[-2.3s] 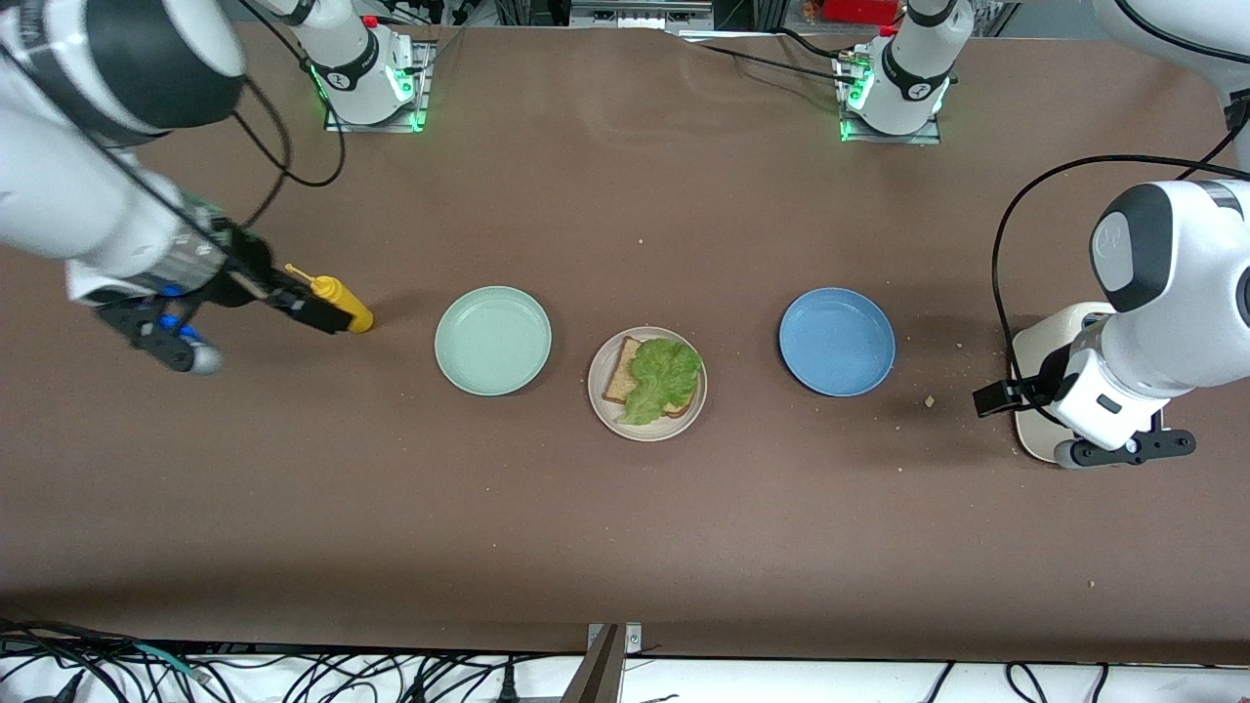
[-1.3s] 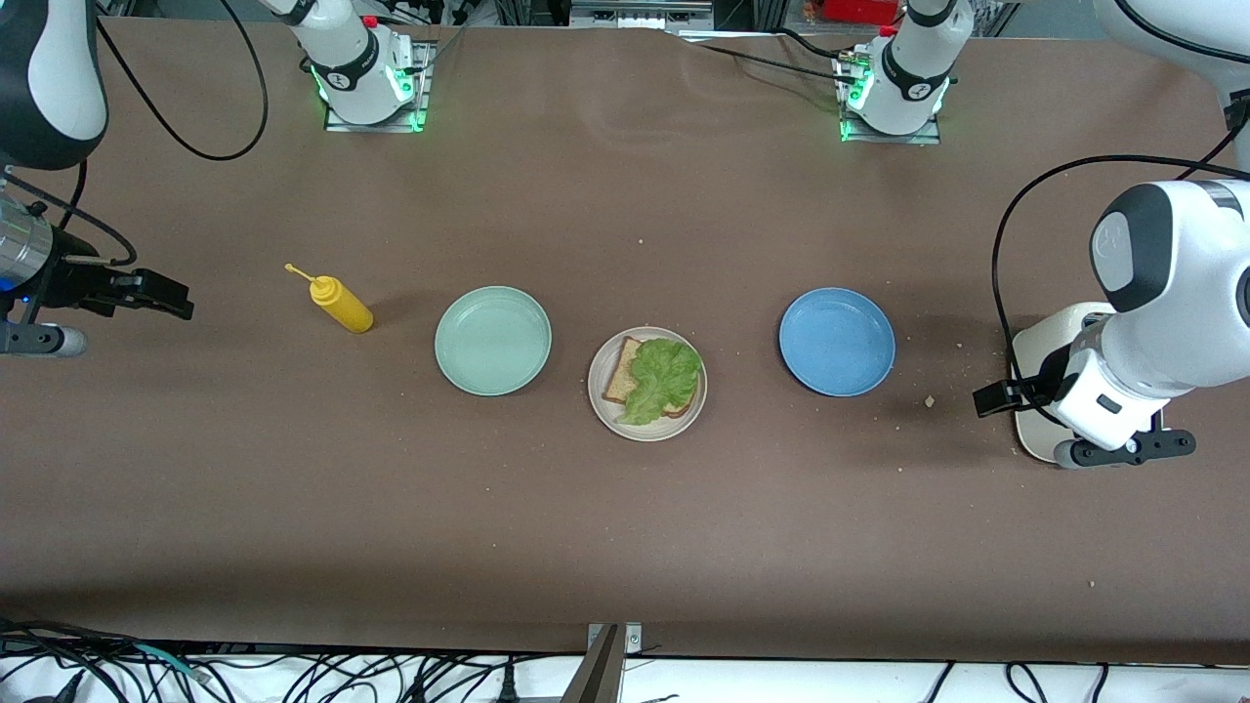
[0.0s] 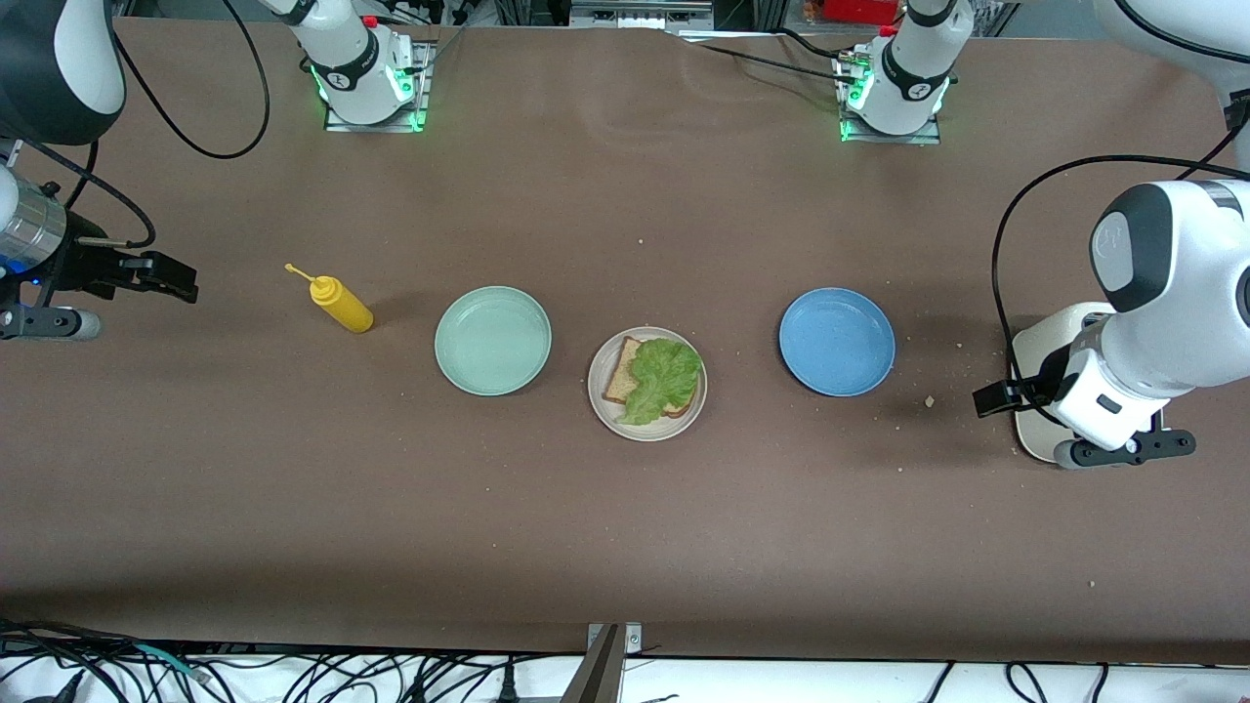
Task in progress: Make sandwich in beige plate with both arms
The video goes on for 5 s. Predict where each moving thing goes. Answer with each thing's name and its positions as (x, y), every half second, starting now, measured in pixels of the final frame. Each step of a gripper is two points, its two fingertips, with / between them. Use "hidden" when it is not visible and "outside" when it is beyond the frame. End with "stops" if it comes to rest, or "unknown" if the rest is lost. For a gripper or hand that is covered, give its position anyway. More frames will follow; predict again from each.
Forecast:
toasted bread slice: hidden hidden hidden (1133, 351) (1133, 351) (1134, 351) (1135, 351) (1137, 352) (1163, 358) (1141, 361) (1029, 364)
robot's left gripper: (980, 407)/(1046, 398) (980, 407)/(1046, 398) (980, 409)/(1046, 400) (1031, 409)/(1098, 398) (1122, 386)/(1189, 379) (1132, 362)/(1194, 354) (1129, 350)/(1185, 342) (1133, 334)/(1145, 333) (1167, 334)/(1172, 334) (1175, 331)/(1180, 331) (1065, 333)/(1068, 333)

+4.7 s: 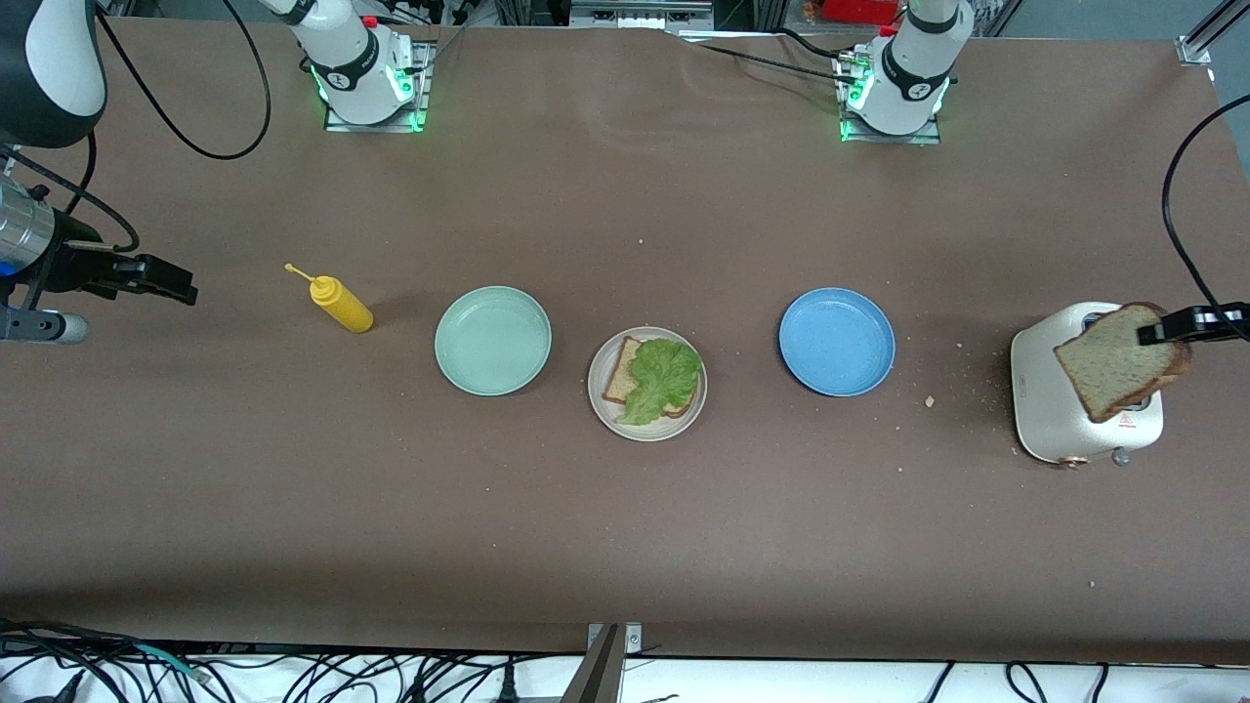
toasted bread slice: (1121, 361) (966, 366) (813, 369) (730, 366) (674, 359) (639, 357) (643, 365) stops
robot's left gripper: (1141, 332)/(1145, 332) (989, 342)/(993, 342) (832, 352)/(835, 353) (692, 345)/(696, 346) (661, 339)/(665, 340) (647, 343)/(651, 343) (661, 355)/(664, 356) (662, 358)/(683, 365) (695, 385)/(725, 392) (810, 414)/(848, 422) (883, 401)/(935, 404)

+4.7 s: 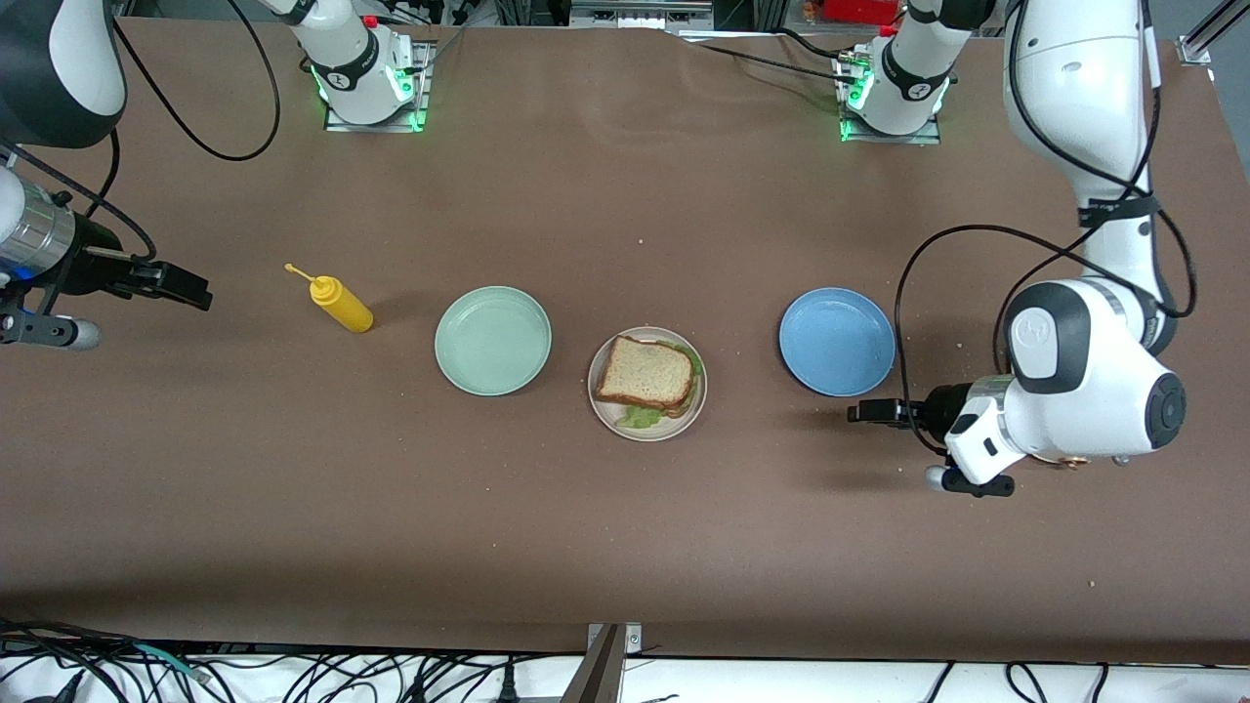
robot's left gripper: (848, 413)/(893, 418) (913, 389)/(970, 391) (988, 340)/(1052, 340) (1041, 326)/(1106, 322) (1056, 317)/(1122, 311) (1082, 269)/(1156, 262) (1092, 196)/(1177, 195) (1079, 187)/(1164, 189) (1093, 200)/(1180, 199) (1111, 204)/(1202, 200) (1111, 206)/(1202, 203)

